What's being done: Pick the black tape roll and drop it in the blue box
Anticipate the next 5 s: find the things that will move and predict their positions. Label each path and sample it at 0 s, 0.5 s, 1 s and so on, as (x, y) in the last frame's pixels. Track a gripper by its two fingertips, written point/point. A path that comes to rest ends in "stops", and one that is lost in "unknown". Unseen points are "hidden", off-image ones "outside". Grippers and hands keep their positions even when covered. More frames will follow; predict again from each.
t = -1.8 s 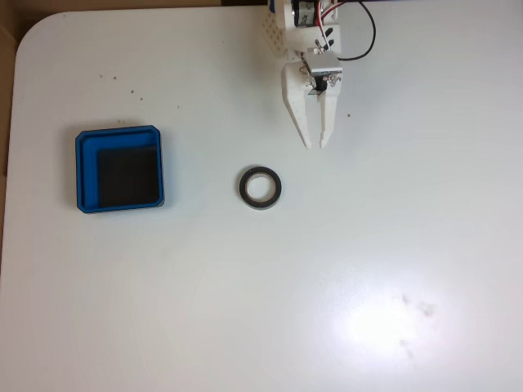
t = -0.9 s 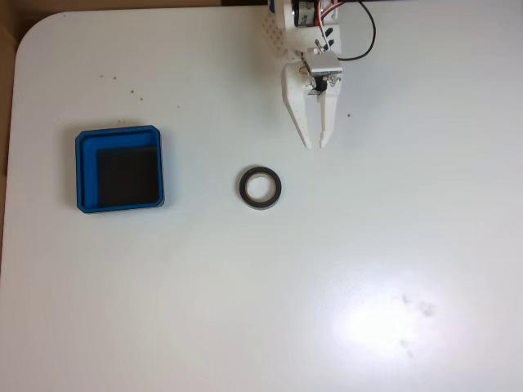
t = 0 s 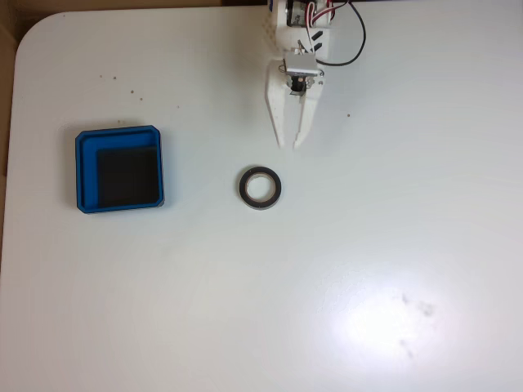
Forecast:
gripper: (296, 149)/(295, 148) (261, 144)/(260, 143) (262, 146)/(262, 146) (269, 144)/(268, 144) (268, 148)/(267, 148) (265, 157)/(264, 157) (256, 162)/(244, 165) (265, 183)/(251, 191) (268, 193)/(254, 202) (274, 192)/(261, 203) (274, 197)/(260, 208)

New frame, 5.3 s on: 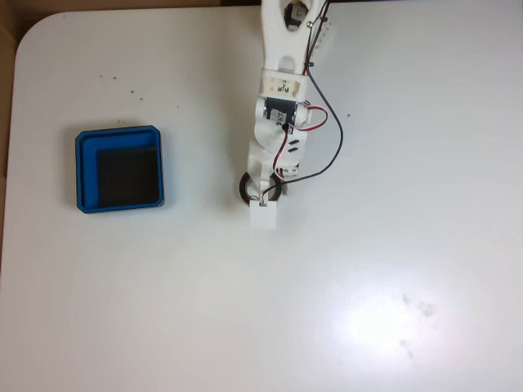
black tape roll: (260, 188) (254, 190) (248, 193) (191, 182) (136, 171) (116, 162) (110, 160) (105, 162) (110, 169) (117, 176) (123, 182)
gripper: (274, 197)/(261, 208) (274, 195)/(262, 206) (271, 200)/(270, 200) (239, 178)/(238, 179) (154, 193)/(153, 194) (132, 174)/(131, 173) (136, 175)/(135, 175) (125, 181)/(124, 181) (121, 171)/(105, 169) (170, 124)/(154, 119) (188, 116)/(175, 106)

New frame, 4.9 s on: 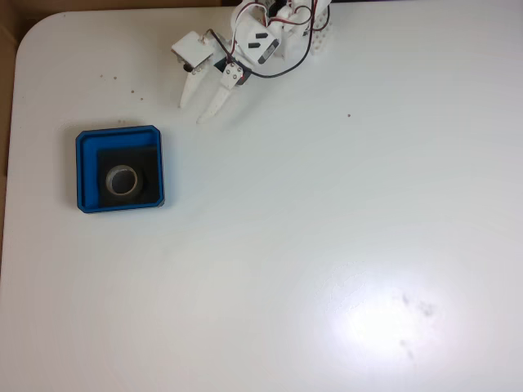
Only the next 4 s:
gripper: (186, 115)/(173, 105) (208, 131)/(195, 122) (293, 157)/(282, 156) (324, 156)/(316, 157) (325, 150)/(323, 149) stops

